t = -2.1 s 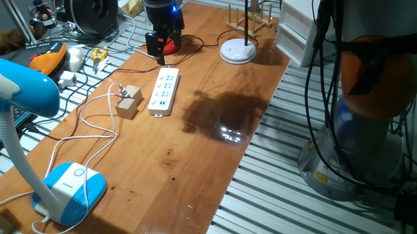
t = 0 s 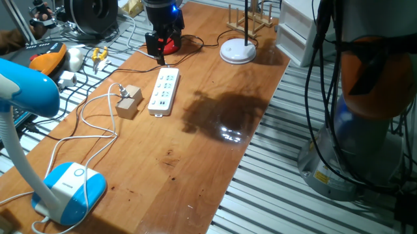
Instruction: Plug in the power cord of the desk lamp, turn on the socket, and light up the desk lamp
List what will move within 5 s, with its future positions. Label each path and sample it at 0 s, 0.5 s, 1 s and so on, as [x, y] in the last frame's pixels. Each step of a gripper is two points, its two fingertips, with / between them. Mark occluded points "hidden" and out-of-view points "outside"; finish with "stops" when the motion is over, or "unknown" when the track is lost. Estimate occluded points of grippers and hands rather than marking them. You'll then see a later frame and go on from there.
gripper: [161, 62]/[177, 46] [161, 62]/[177, 46] [161, 62]/[177, 46] [165, 62]/[174, 51] [170, 60]/[173, 55] [172, 58]/[172, 58] [172, 57]/[172, 57] [172, 58]/[172, 58] [172, 58]/[172, 58] [171, 58]/[171, 58] [149, 68]/[150, 65]

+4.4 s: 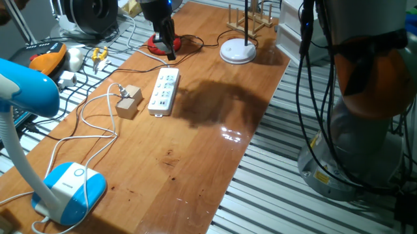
gripper: [171, 58]/[171, 58] [153, 65]/[154, 63] [139, 77]/[142, 71] [137, 79]/[140, 74] [139, 78]/[142, 72] [137, 78]/[140, 72] [126, 82]/[130, 76] [121, 85]/[125, 80] [120, 88]/[124, 82] stops

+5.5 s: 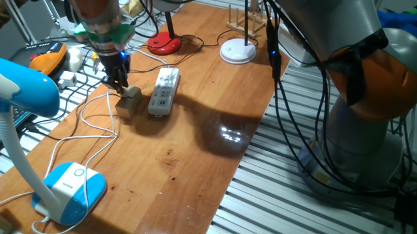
white lamp plug: [124, 92] [124, 92] [124, 92] [123, 92] [122, 90] [121, 89] [123, 87] [125, 85] [127, 83] [130, 83] [131, 83]
gripper: [119, 91]/[123, 85] [119, 92]/[123, 86] [119, 93]/[123, 87] [119, 92]/[122, 88] [120, 90]/[122, 87] [118, 86]/[120, 83] [120, 85]/[121, 82] [121, 83]/[122, 79] [124, 81]/[125, 78] [127, 79]/[129, 76] [127, 79]/[130, 77]

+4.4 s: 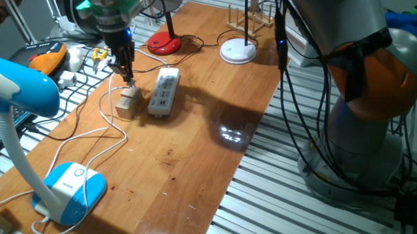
white lamp plug: [130, 83] [131, 83] [131, 83] [131, 82] [130, 82] [130, 82] [132, 80] [136, 76] [144, 73] [151, 72] [154, 77]
gripper: [126, 80]/[128, 77] [127, 79]/[130, 77] [127, 79]/[130, 77] [126, 79]/[130, 77] [126, 79]/[131, 77] [126, 78]/[131, 77] [126, 79]/[131, 78] [133, 72]/[138, 72] [140, 68]/[145, 68] [147, 69]/[152, 70] [150, 76]/[155, 77]

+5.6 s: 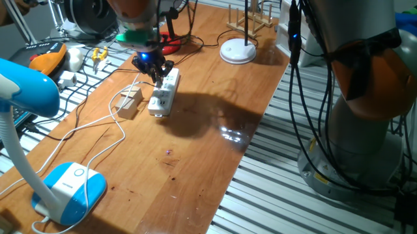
white lamp plug: [158, 83] [161, 85] [161, 88] [162, 89] [162, 89] [162, 89] [162, 89] [162, 89] [162, 90] [162, 90] [161, 94]
gripper: [155, 80]/[159, 81] [157, 82]/[161, 82] [158, 84]/[163, 85] [159, 85]/[163, 86] [159, 85]/[163, 86] [159, 84]/[163, 85] [159, 84]/[164, 85] [159, 85]/[163, 86] [159, 85]/[164, 86] [159, 86]/[163, 87] [159, 90]/[164, 91]

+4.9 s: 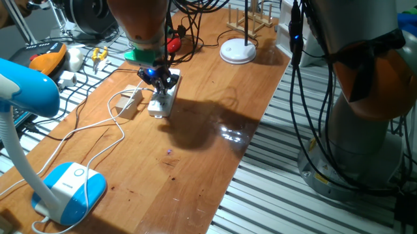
gripper: [158, 89]/[163, 90] [158, 90]/[163, 91] [158, 91]/[163, 92] [155, 91]/[163, 93] [149, 88]/[167, 92] [149, 88]/[168, 92] [150, 90]/[169, 94] [147, 88]/[166, 92] [142, 78]/[162, 82] [140, 64]/[154, 66] [132, 64]/[146, 67]

